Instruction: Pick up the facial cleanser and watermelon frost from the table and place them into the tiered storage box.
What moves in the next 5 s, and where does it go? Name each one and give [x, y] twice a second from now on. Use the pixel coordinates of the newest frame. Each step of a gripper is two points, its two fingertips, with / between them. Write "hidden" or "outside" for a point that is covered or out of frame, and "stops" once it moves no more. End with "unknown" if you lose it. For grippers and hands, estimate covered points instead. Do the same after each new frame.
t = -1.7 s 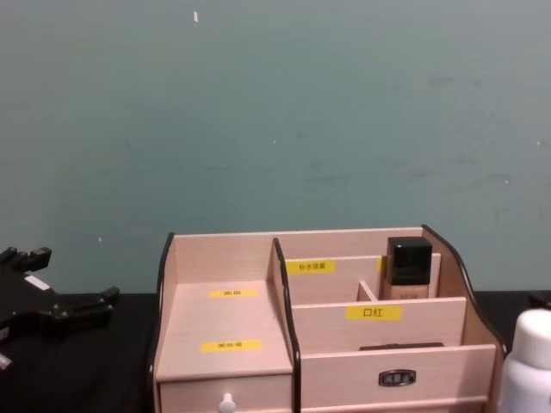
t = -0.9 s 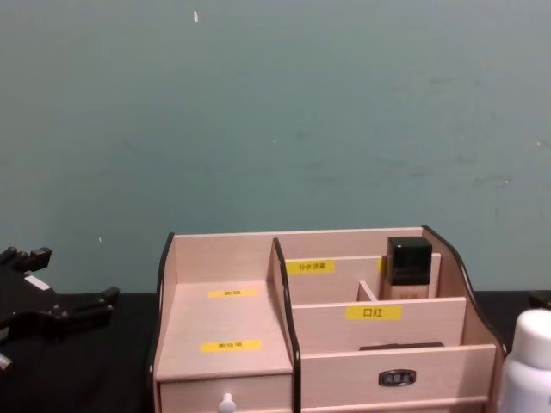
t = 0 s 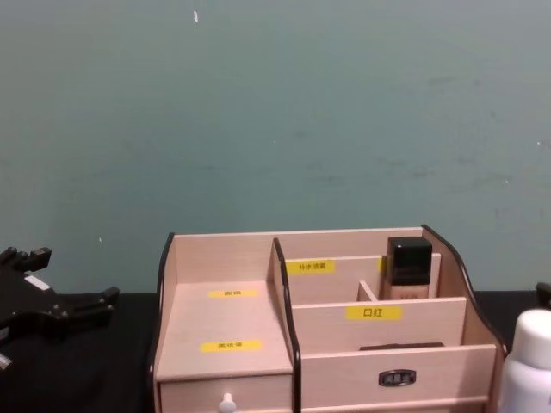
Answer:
white spray bottle: [527, 383] [527, 383] [527, 383] [527, 383] [527, 383] [527, 383] [528, 382] [529, 380] [529, 372] [513, 339] [462, 285]
right gripper: [539, 292]/[549, 255] outside outside outside [508, 411]/[549, 361] [491, 409]/[546, 359] [482, 404]/[539, 359] [486, 399]/[533, 363] [487, 383]/[529, 353] [468, 334]/[513, 305] [413, 271]/[461, 241]

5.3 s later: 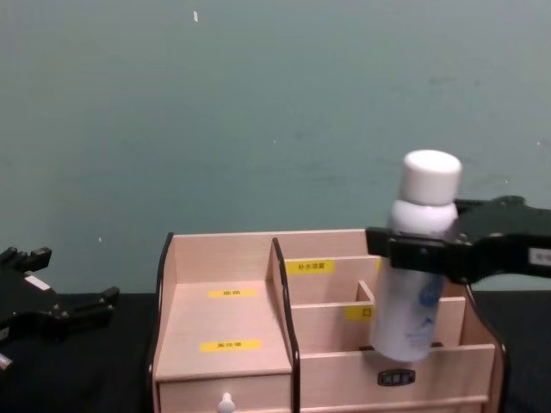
white spray bottle: [417, 256] [378, 226] [352, 210] [338, 219] [337, 245] [334, 260] [328, 267] stops
right gripper: [369, 241]/[416, 213] [337, 212]/[379, 187] [313, 197]/[352, 174] [300, 206]/[338, 184] [300, 233]/[337, 211] [298, 254]/[338, 230] [294, 270]/[340, 241] [319, 282]/[369, 248] [350, 295]/[405, 253] [379, 330]/[442, 281] outside

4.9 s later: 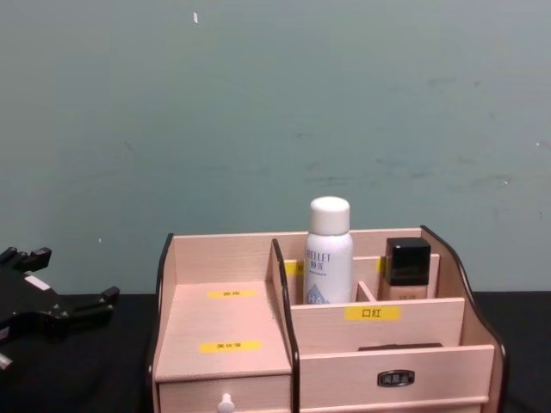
clear jar with blue lid: hidden hidden hidden hidden hidden hidden hidden [400, 411] [345, 402] [273, 368] [249, 324]
right gripper: outside outside outside outside outside outside outside [357, 411]/[418, 411] [302, 411]/[359, 372] [232, 367]/[286, 319] [211, 318]/[258, 278]

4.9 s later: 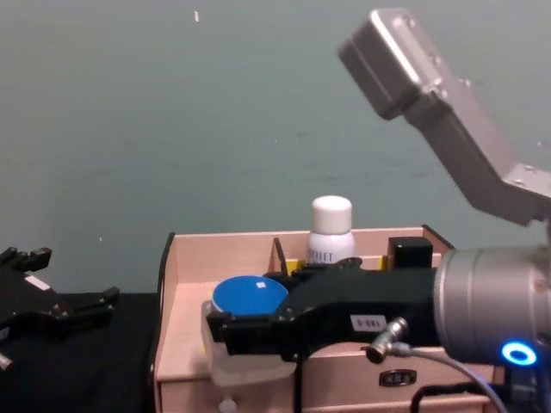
clear jar with blue lid: [249, 331] [250, 297] [240, 302] [235, 307] [233, 311] stops
right gripper: [210, 325]/[258, 284] [216, 291]/[258, 256] [205, 296]/[250, 263] [200, 300]/[247, 267] [196, 301]/[256, 263] [254, 253]/[324, 214] [354, 175]/[428, 138] [466, 200]/[507, 165] [527, 261]/[549, 224] [519, 292]/[549, 254] [520, 293]/[549, 255]

